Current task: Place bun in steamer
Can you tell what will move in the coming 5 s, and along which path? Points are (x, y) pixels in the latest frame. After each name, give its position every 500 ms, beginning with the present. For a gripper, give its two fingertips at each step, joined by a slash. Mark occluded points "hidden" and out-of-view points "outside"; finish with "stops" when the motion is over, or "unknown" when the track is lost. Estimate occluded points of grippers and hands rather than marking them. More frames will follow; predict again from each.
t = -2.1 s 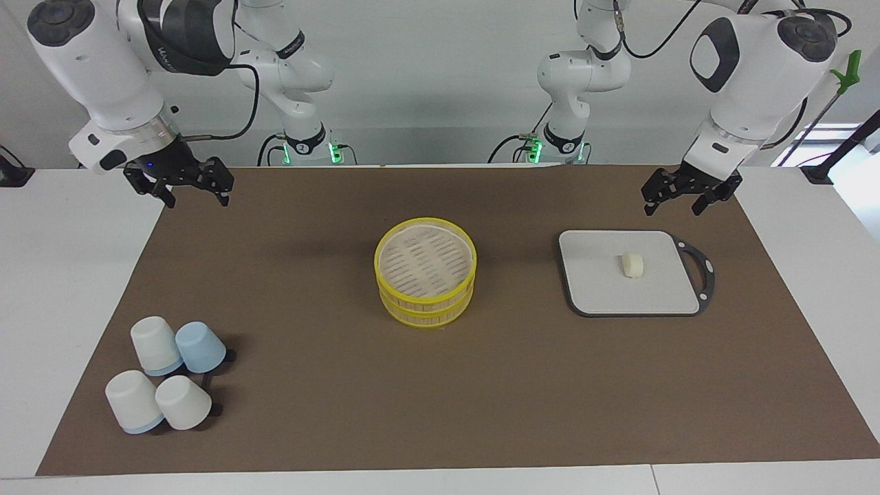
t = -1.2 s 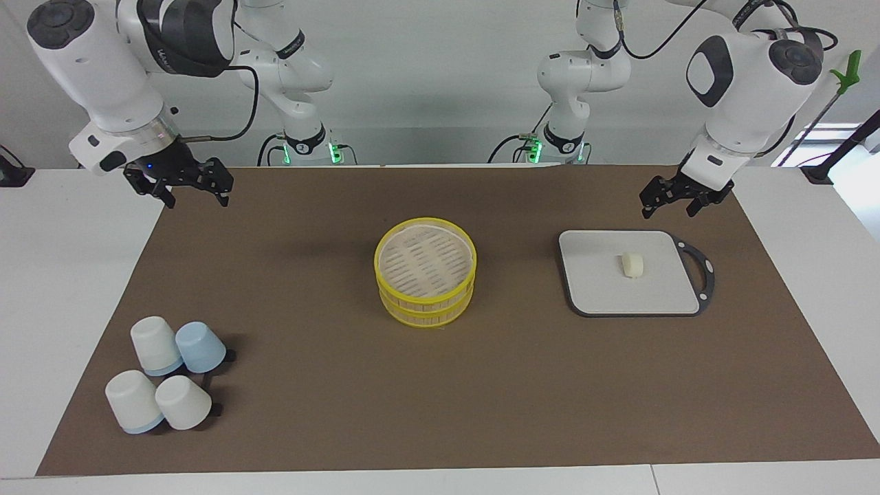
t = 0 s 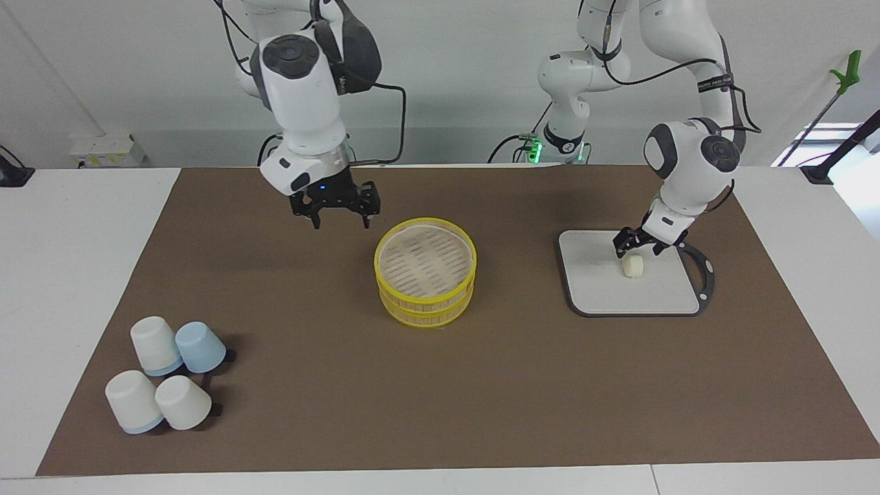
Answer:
yellow-rimmed steamer lid: (426, 264) (426, 264) (426, 264) (426, 264) (426, 264) (424, 262) (397, 256) (286, 272) (211, 293) (197, 294) (194, 293)
small white bun: (633, 264) (633, 264) (633, 264) (633, 264) (634, 265) (633, 262) (603, 258) (558, 252) (494, 252) (438, 263) (436, 276)
robot's left gripper: (621, 257)/(655, 254) (619, 261)/(652, 258) (617, 263)/(648, 260) (619, 266)/(641, 264) (626, 266)/(637, 265) (623, 262)/(634, 260) (593, 258)/(604, 255) (546, 252)/(557, 248) (481, 249)/(492, 245) (423, 265)/(435, 260) (424, 277)/(437, 272)
robot's right gripper: (323, 226)/(368, 226) (398, 235)/(439, 238) (443, 252)/(481, 257) (452, 261)/(490, 263) (456, 262)/(488, 263) (473, 261)/(476, 262) (458, 252)/(461, 252) (344, 262)/(348, 262) (271, 280)/(275, 280) (258, 280)/(262, 280) (256, 279)/(260, 279)

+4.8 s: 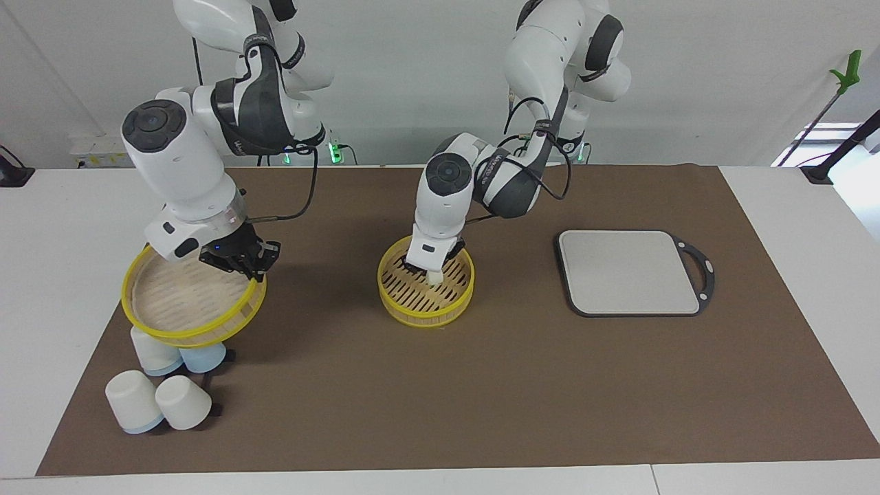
yellow-rimmed steamer lid: (194, 293) (194, 294) (196, 296) (207, 299) (291, 282) (375, 266) (412, 263) (421, 264) stops
robot's left gripper: (423, 275)/(435, 269) (427, 283)/(439, 278) (417, 284)/(447, 271) (456, 275)/(488, 256) (561, 272)/(593, 253) (635, 257)/(673, 248) (653, 234)/(693, 229) (646, 211)/(686, 208) stops
robot's right gripper: (256, 279)/(260, 279) (257, 280)/(261, 280) (257, 280)/(261, 280) (267, 283)/(271, 283) (353, 272)/(357, 272) (431, 264)/(435, 265) (461, 269)/(465, 270) (473, 271)/(476, 271) (474, 273)/(478, 274) (458, 271)/(488, 276) (432, 252)/(475, 257)

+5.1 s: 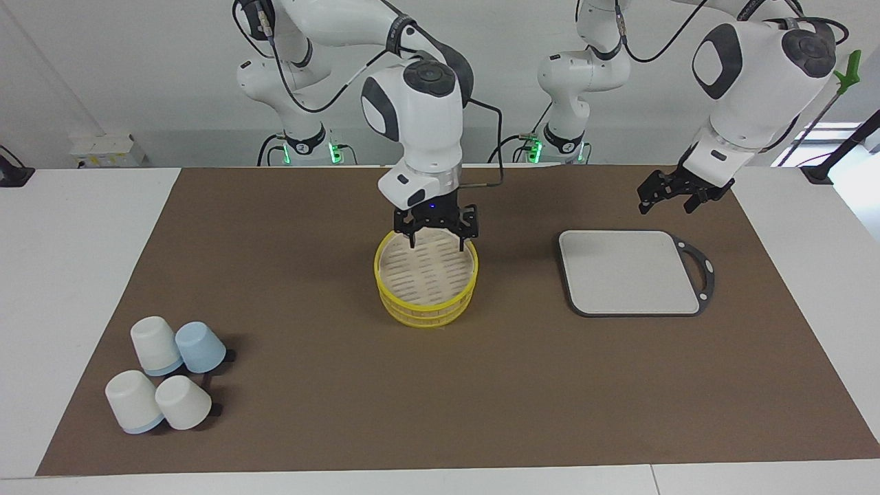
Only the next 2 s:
robot's right gripper: (415, 247)/(459, 250) (338, 254)/(387, 249) (235, 237)/(288, 231) (194, 222)/(245, 218) (189, 222)/(239, 219)

